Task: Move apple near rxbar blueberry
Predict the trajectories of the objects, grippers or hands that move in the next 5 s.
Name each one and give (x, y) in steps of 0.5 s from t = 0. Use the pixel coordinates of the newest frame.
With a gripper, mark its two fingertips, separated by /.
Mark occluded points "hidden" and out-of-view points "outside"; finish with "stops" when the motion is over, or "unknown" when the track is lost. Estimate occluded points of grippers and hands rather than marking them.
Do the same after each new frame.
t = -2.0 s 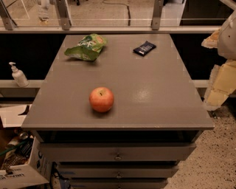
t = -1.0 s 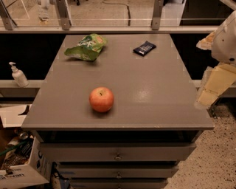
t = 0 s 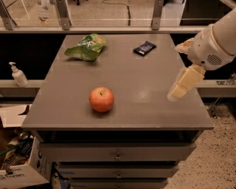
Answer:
robot gripper with yellow fingers: (171, 98)/(176, 48) (160, 99)/(166, 51) (150, 100)/(156, 53) (143, 100)/(149, 54) (142, 101)/(149, 55) (127, 113)/(131, 67) (122, 117)/(125, 70) (120, 119)/(123, 72) (116, 121)/(120, 75) (108, 123)/(112, 77) (101, 118)/(106, 82)

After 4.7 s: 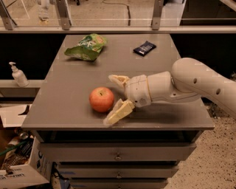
red apple: (101, 100) (101, 98) (105, 92) (113, 83) (131, 74) (140, 72) (153, 66) (170, 59) (173, 54) (168, 52) (160, 51)
robot gripper with yellow fingers: (106, 123)/(110, 77) (99, 115)/(105, 85) (100, 107)/(108, 83) (109, 97)/(117, 74) (126, 89)/(133, 64) (135, 87)/(144, 62) (146, 81)/(158, 57) (161, 73)/(175, 51) (164, 68)/(179, 48) (159, 65)/(174, 47) (152, 62)/(166, 47)

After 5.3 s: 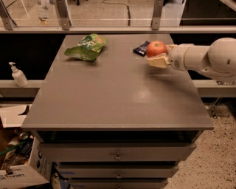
red apple: (157, 51) (154, 50) (151, 48) (153, 48) (156, 48) (157, 50) stops
robot gripper with yellow fingers: (149, 61)/(163, 47) (145, 59)/(160, 45) (143, 57)/(157, 45) (145, 57)/(159, 45) (148, 57)/(162, 45) (149, 58)/(163, 45) (149, 58)/(163, 46) (149, 59)/(165, 45) (147, 61)/(169, 43) (147, 61)/(173, 41) (150, 57)/(177, 39)

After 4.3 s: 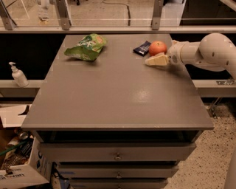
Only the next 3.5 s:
robot gripper with yellow fingers: (146, 62)/(172, 41) (149, 59)/(176, 39) (152, 55)/(180, 37) (154, 52)/(183, 36) (154, 52)/(183, 36) (156, 53)/(184, 36) (163, 55)/(189, 37) (169, 56)/(193, 38)

